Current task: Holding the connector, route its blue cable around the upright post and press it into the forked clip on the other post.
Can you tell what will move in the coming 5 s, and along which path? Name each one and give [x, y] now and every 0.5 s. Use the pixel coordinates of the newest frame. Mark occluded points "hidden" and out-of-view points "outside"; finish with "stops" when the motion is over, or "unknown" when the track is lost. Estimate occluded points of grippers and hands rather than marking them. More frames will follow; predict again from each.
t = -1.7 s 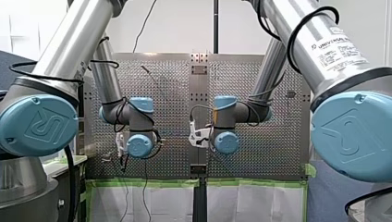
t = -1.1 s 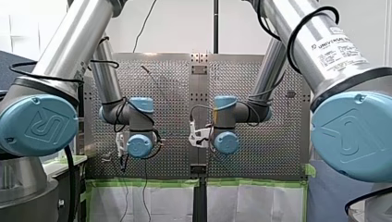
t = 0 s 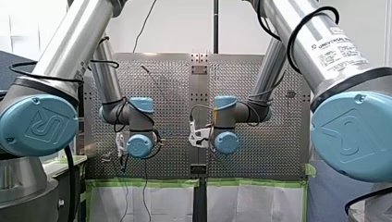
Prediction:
robot's right gripper: [210, 131] [210, 131] [210, 131] [210, 131] [210, 131] [210, 131] [210, 131] [210, 131] [211, 130] [211, 130] [202, 137]

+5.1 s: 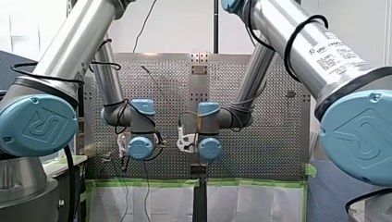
thin blue cable with connector: [148, 182] [151, 177] [153, 172] [151, 166] [149, 162] [145, 156] [143, 149] [143, 141] [141, 136] [141, 132] [140, 129]
robot's left gripper: [156, 137] [157, 136] [164, 118] [160, 109] [156, 108] [150, 103] [147, 88] [142, 67] [136, 59] [135, 52] [129, 44]
robot's right gripper: [201, 136] [207, 136] [209, 128] [212, 114] [210, 101] [208, 92] [203, 83] [199, 75] [196, 64] [193, 51] [194, 44]

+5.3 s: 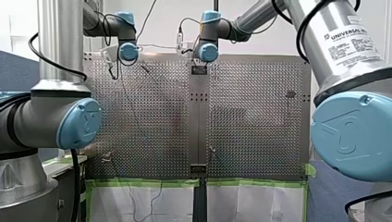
thin blue cable with connector: [138, 129] [133, 134] [131, 137] [133, 140] [136, 141] [139, 142] [143, 142] [146, 141] [148, 140] [149, 139] [151, 136]
robot's left gripper: [126, 49] [122, 60] [127, 71] [129, 73] [131, 75] [134, 75] [137, 85] stops
robot's right gripper: [192, 47] [191, 57] [192, 57] [194, 67] [196, 86] [198, 92] [201, 96] [210, 104] [221, 113] [231, 121] [241, 128]

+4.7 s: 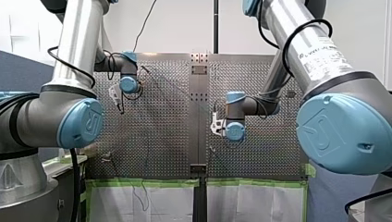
thin blue cable with connector: [149, 138] [152, 135] [154, 134] [156, 134] [158, 134] [159, 134] [161, 134] [164, 136] [163, 138] [163, 136] [163, 133]
robot's right gripper: [235, 124] [246, 131] [252, 152] [253, 159] [251, 162] [248, 169] [250, 186] [255, 211] [257, 215] [253, 200] [252, 186]

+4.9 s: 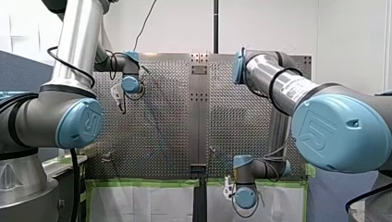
robot's left gripper: [138, 88] [138, 88] [138, 88] [137, 88] [136, 89] [134, 92] [122, 88] [110, 66] [116, 42] [127, 19] [130, 33]
robot's right gripper: [251, 188] [255, 177] [257, 158] [249, 146] [249, 152] [250, 153] [250, 152] [254, 153] stops

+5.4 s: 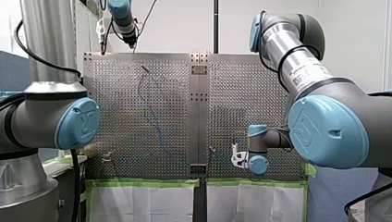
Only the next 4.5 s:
robot's left gripper: [131, 42] [130, 46] [130, 46] [130, 45] [133, 41] [142, 58] [153, 77] [164, 82] [158, 76] [158, 74]

